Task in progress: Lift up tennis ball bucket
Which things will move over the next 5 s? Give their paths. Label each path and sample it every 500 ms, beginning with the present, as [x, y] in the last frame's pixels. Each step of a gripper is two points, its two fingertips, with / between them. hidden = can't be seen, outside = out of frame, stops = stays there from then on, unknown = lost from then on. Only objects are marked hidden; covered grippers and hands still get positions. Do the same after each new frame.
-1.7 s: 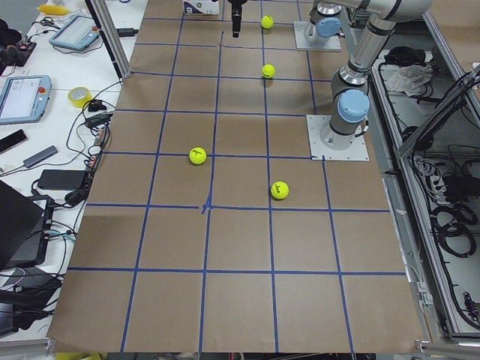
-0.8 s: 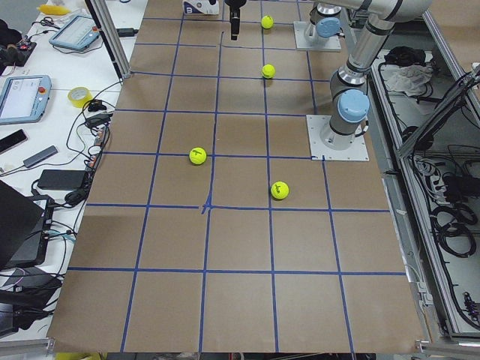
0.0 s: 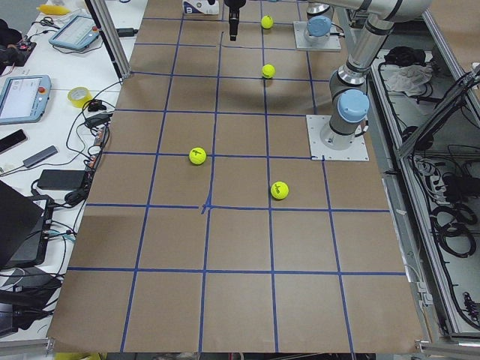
clear tennis ball can with white label: [201, 7] [201, 7] [201, 7] [201, 7] [201, 6] [201, 5] [197, 3] [193, 5] [191, 20] [191, 37] [198, 56]
robot's left gripper: [233, 41]/[233, 24] [231, 45]/[233, 30] [233, 45]/[234, 30] [233, 45]/[235, 30] [233, 45]/[234, 30] [233, 45]/[234, 30] [233, 45]/[234, 30] [232, 45]/[234, 30] [232, 45]/[234, 30] [229, 47]/[232, 32] [226, 50]/[229, 35]
robot's right gripper: outside outside [187, 3]/outside [188, 10]/outside [188, 13]/[186, 3] [188, 13]/[186, 5] [183, 4]/outside [179, 12]/[173, 2] [182, 32]/[172, 24] [188, 50]/[174, 44] [200, 70]/[185, 66]

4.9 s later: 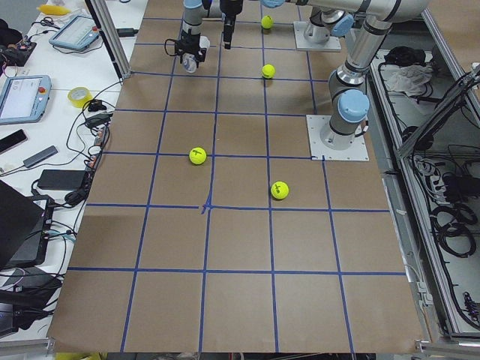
clear tennis ball can with white label: [197, 55] [203, 64] [207, 71] [209, 74] [210, 78] [211, 80] [211, 80] hidden hidden hidden hidden
robot's left gripper: [228, 50]/[231, 35] [223, 48]/[226, 34] [223, 50]/[226, 35] [223, 50]/[227, 35] [225, 54]/[229, 39] [224, 58]/[228, 43] [217, 73]/[221, 58] [209, 83]/[213, 66] [205, 92]/[207, 74] [204, 94]/[204, 75] [208, 92]/[207, 76]
robot's right gripper: [198, 67]/[183, 63] [207, 78]/[192, 74] [212, 85]/[197, 81] [214, 90]/[199, 86] [214, 87]/[198, 83] [207, 74]/[190, 69] [193, 41]/[177, 33] [199, 1]/outside outside outside outside

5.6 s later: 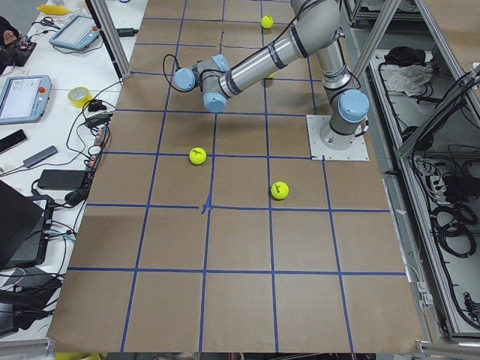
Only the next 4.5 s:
clear tennis ball can with white label: hidden [205, 52] [201, 57] [194, 67] [188, 76] stops
robot's left gripper: [208, 78]/[208, 75] [206, 56]/[205, 55] [200, 52]/[200, 51] [192, 54]/[192, 53] [191, 59]/[191, 59] [191, 61]/[192, 61] [187, 61]/[191, 54] [193, 44]/[200, 32] [224, 34]/[229, 21] [229, 37]/[232, 22]

